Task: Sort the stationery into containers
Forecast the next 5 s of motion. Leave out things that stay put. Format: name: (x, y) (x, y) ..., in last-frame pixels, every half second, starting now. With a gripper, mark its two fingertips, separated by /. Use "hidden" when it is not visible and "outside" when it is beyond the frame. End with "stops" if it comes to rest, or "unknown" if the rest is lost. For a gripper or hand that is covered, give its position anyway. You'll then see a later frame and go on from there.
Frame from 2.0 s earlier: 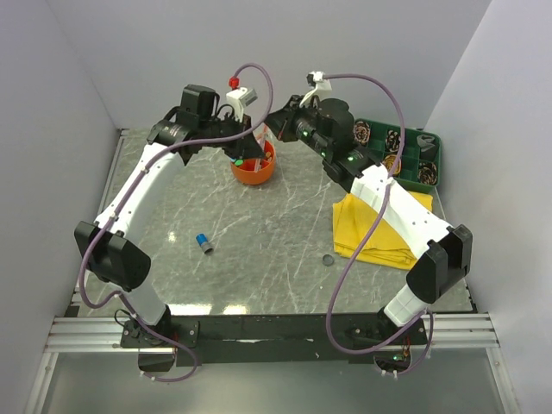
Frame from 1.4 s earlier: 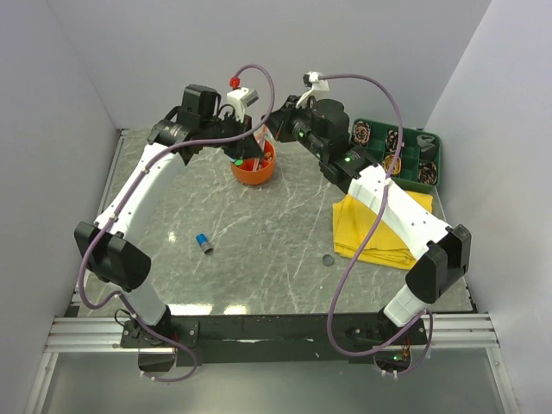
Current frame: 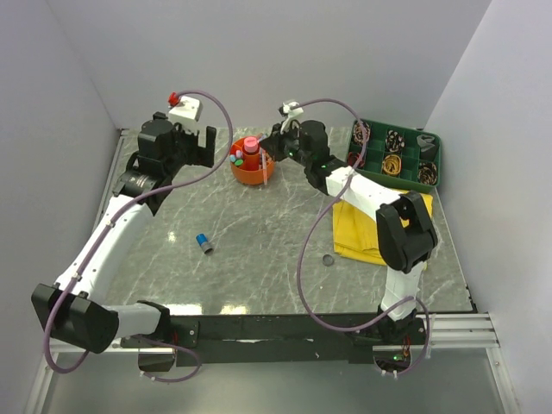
pink and orange pen: (264, 166) (260, 162) (257, 158) hidden hidden hidden (266, 164) stops
robot's left gripper: (182, 135)/(214, 144) (180, 144)/(212, 152) (180, 147)/(211, 154) (176, 158)/(207, 161) (103, 159)/(136, 149) (104, 170)/(138, 158) (106, 173)/(139, 161) (100, 170)/(134, 157) (101, 170)/(135, 158) (108, 174)/(141, 163) (111, 175)/(144, 164)
robot's right gripper: (261, 142)/(261, 142) (253, 127)/(253, 127) (251, 132)/(251, 132) (249, 145)/(259, 141) (223, 174)/(231, 165) (205, 227)/(214, 218) (203, 236)/(214, 226) (194, 202)/(208, 192) (200, 242)/(213, 229) (203, 247)/(217, 234) (206, 248)/(215, 240)

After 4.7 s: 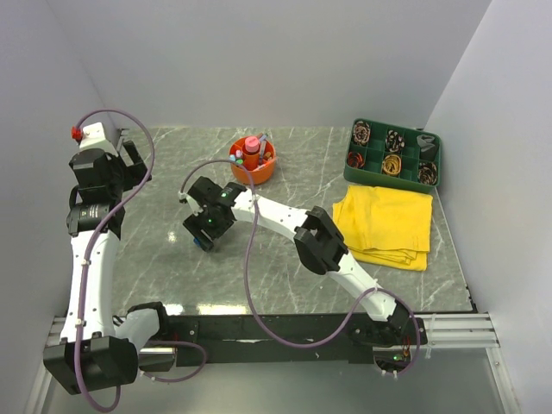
blue and grey cylinder: (203, 244) (202, 241) (202, 234) (202, 230) (202, 228) (201, 226) (200, 221) (198, 213) (195, 205) (192, 199) (188, 191)
robot's left gripper: (108, 174)/(141, 163) (113, 177)/(145, 166) (134, 197)/(164, 190) (171, 209)/(187, 223) (147, 210)/(169, 211) (143, 206)/(166, 203) (142, 200)/(167, 196) (156, 188)/(179, 192) (170, 188)/(181, 205) (184, 189)/(193, 208) (183, 186)/(191, 201)
robot's right gripper: (205, 250)/(218, 237) (205, 249)/(215, 238) (216, 243)/(226, 231) (239, 205)/(245, 195) (215, 221)/(212, 204) (202, 229)/(196, 209) (198, 225)/(192, 207) (211, 235)/(204, 216) (223, 188)/(227, 164) (245, 211)/(250, 189) (246, 207)/(252, 186)

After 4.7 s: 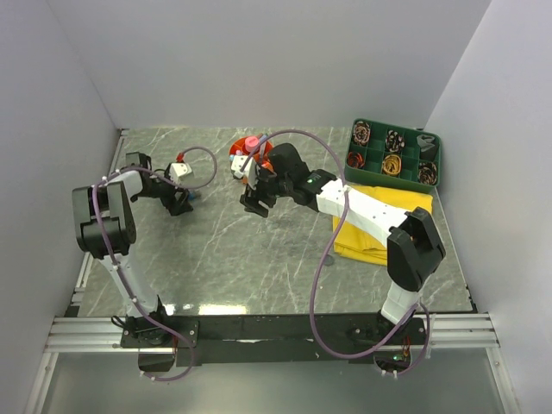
blue and grey cylinder: (190, 197) (187, 188) (184, 182) (176, 171) (198, 185) hidden hidden hidden hidden hidden (208, 198)
robot's left gripper: (184, 190)/(193, 208) (185, 188)/(191, 197) (185, 186)/(188, 191) (172, 176)/(175, 179) (205, 189)/(207, 189) (214, 191)/(216, 191) (215, 194)/(217, 194) (213, 194)/(216, 194) (209, 192)/(213, 193) (210, 197)/(213, 198) (210, 197)/(213, 198)
robot's right gripper: (245, 209)/(250, 187) (246, 205)/(251, 185) (244, 203)/(249, 183) (238, 203)/(239, 180) (223, 198)/(218, 177) (210, 203)/(204, 181) (208, 204)/(202, 186) (214, 206)/(207, 188) (211, 204)/(206, 186) (241, 198)/(237, 180) (235, 200)/(231, 181)

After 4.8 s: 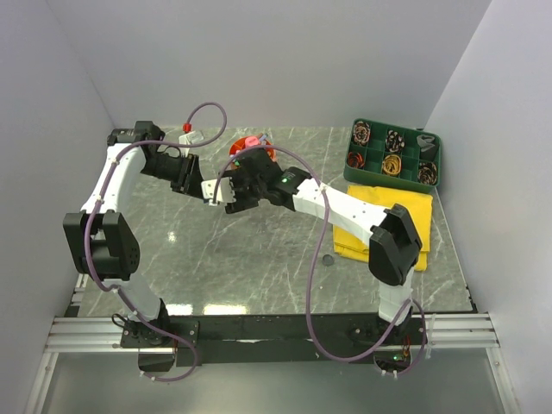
blue and grey cylinder: (208, 198) hidden hidden hidden (241, 173) (242, 144) (240, 130) (237, 124) (235, 125) (235, 128) (236, 131)
robot's left gripper: (210, 197)/(213, 198) (211, 197)/(214, 198) (212, 196)/(215, 197) (211, 196)/(214, 196) (180, 152)/(197, 166) (184, 134)/(201, 146) (212, 107)/(223, 123) (227, 115)/(235, 128) (237, 120)/(242, 132) stops
robot's right gripper: (236, 200)/(232, 181) (230, 200)/(226, 180) (220, 206)/(215, 187) (217, 199)/(215, 191) (235, 201)/(236, 192) (247, 147)/(250, 144) (237, 138)/(239, 136) (235, 133)/(237, 130) (234, 135)/(236, 131) (231, 138)/(233, 134) (232, 142)/(235, 138)

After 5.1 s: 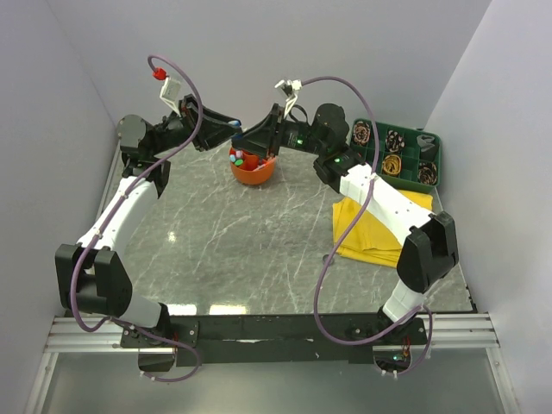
blue and grey cylinder: (236, 132) (236, 133) (235, 134) (237, 141) (247, 170) (288, 208) (308, 237) (323, 256) (326, 258) (330, 255) (331, 250)
robot's left gripper: (240, 124)/(241, 128) (241, 123)/(242, 128) (241, 124)/(242, 130) (240, 123)/(241, 129) (249, 162)/(252, 169) (294, 203)/(298, 210) (316, 234)/(319, 241) (327, 254)/(330, 261) (334, 255)/(337, 263) (338, 252)/(341, 260) (339, 243)/(342, 250)
robot's right gripper: (233, 142)/(235, 139) (233, 144)/(236, 138) (237, 159)/(240, 150) (237, 157)/(239, 147) (298, 155)/(306, 144) (369, 157)/(385, 150) (392, 173)/(408, 170) (392, 179)/(409, 176) (390, 184)/(407, 180) (388, 184)/(404, 180) (386, 181)/(401, 177)

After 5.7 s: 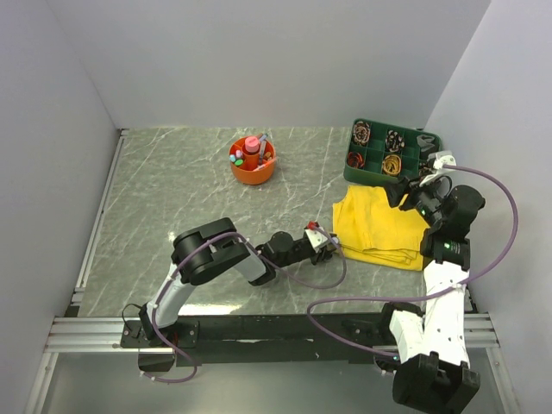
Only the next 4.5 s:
robot's left gripper: (338, 238)/(341, 245) (335, 246)/(338, 253) (331, 242)/(334, 250) (333, 230)/(337, 237) (325, 235)/(329, 242) (325, 235)/(329, 242) (327, 237)/(332, 244) (328, 232)/(334, 238) (335, 236)/(342, 240) (330, 246)/(336, 252)
robot's right gripper: (384, 180)/(398, 176) (383, 178)/(398, 174) (383, 178)/(397, 174) (383, 176)/(397, 172) (383, 174)/(396, 171) (383, 174)/(397, 171) (383, 174)/(397, 170) (383, 175)/(397, 171) (379, 178)/(393, 174) (375, 187)/(389, 180)

